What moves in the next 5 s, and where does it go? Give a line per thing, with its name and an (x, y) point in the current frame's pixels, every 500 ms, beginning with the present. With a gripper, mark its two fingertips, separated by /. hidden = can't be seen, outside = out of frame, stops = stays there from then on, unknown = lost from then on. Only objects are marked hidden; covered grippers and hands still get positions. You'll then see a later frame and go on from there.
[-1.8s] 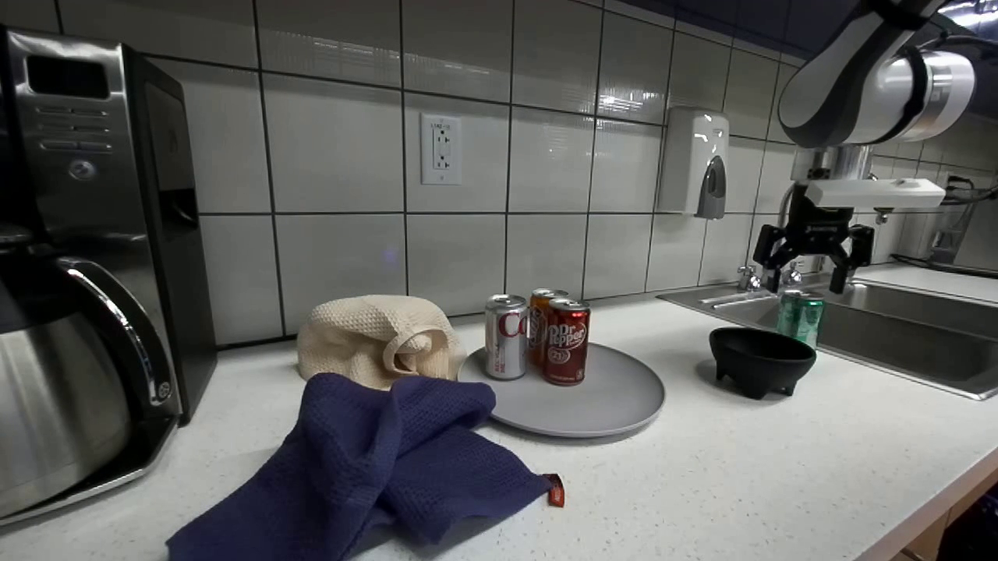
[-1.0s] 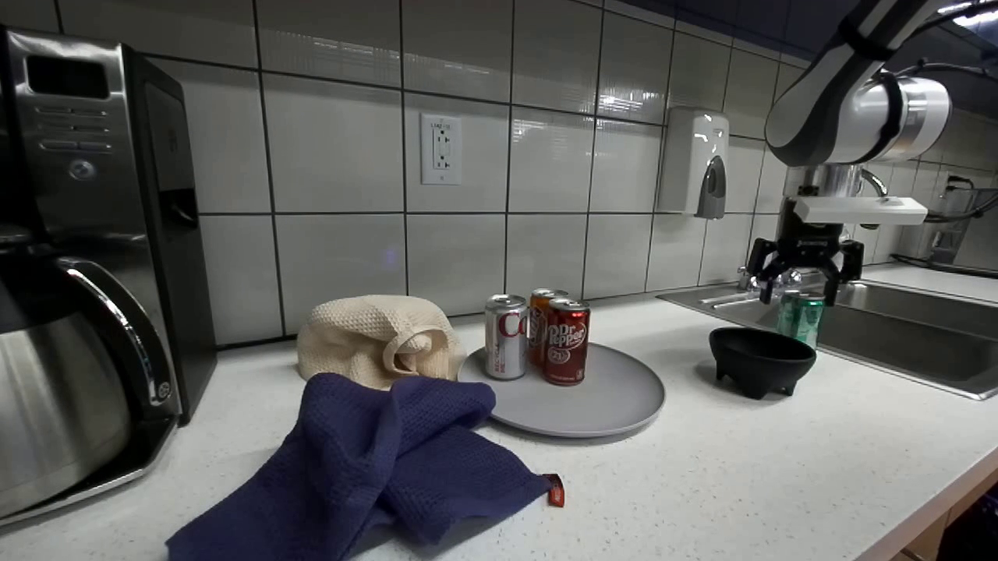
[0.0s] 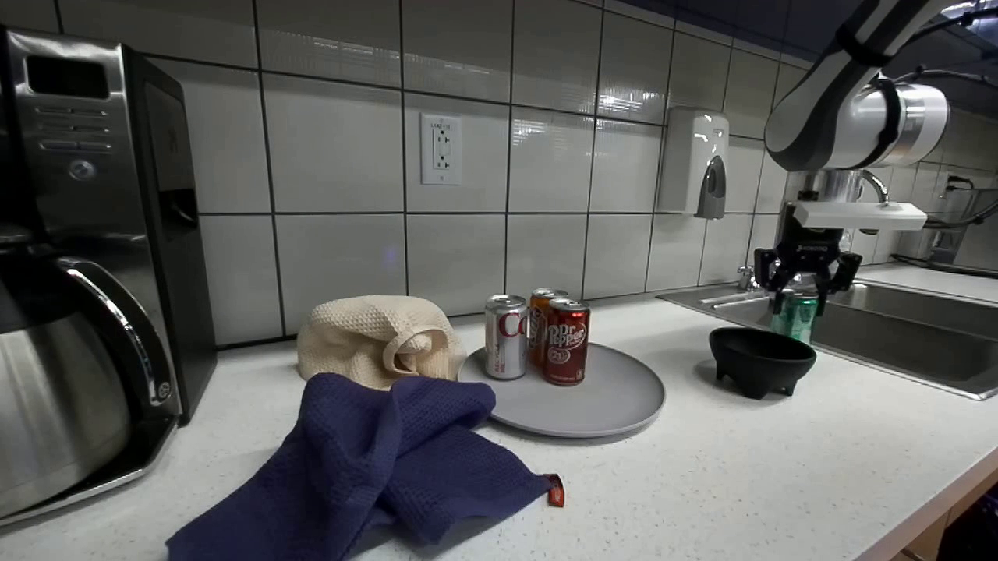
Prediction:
green soda can: (792, 323) (769, 305) (735, 291) (694, 282) (656, 280) (630, 282) (617, 288) (603, 298) (610, 312) (614, 315) (614, 321)
gripper: (815, 315)/(778, 314) (790, 295)/(754, 295) (754, 282)/(721, 282) (713, 271)/(682, 271) (672, 272)/(642, 273) (646, 273)/(615, 274) (635, 279)/(603, 279) (619, 289)/(585, 289) (629, 305)/(592, 303) (636, 302)/(597, 301) (635, 311)/(595, 311)

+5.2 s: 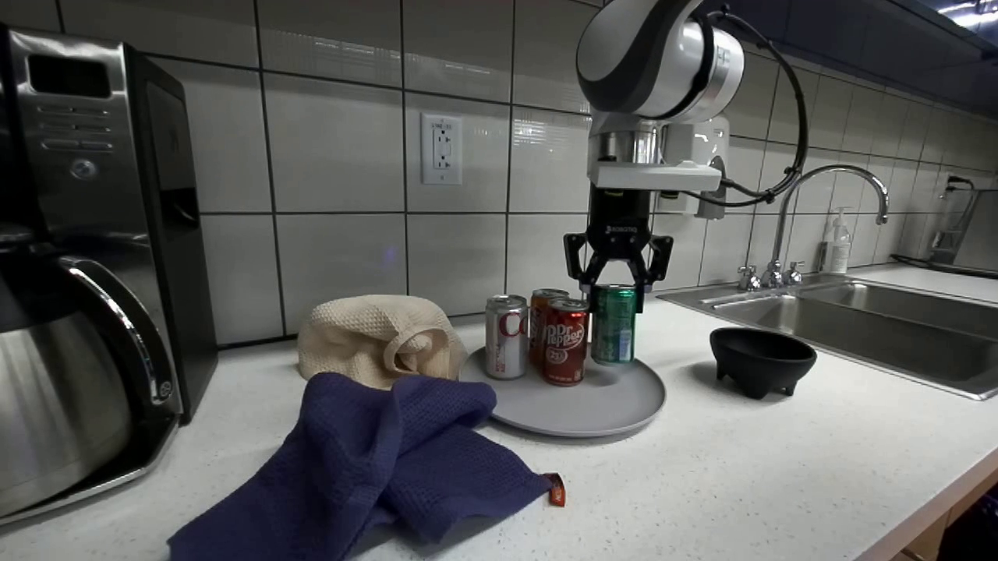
gripper: (634, 313)/(594, 313) (637, 321)/(597, 324) (631, 319)/(592, 323) (633, 323)/(595, 327) (635, 320)/(589, 324) (643, 310)/(587, 313) (642, 301)/(588, 305) (646, 272)/(593, 277) (659, 260)/(603, 266) (684, 261)/(624, 268) (712, 255)/(652, 261)

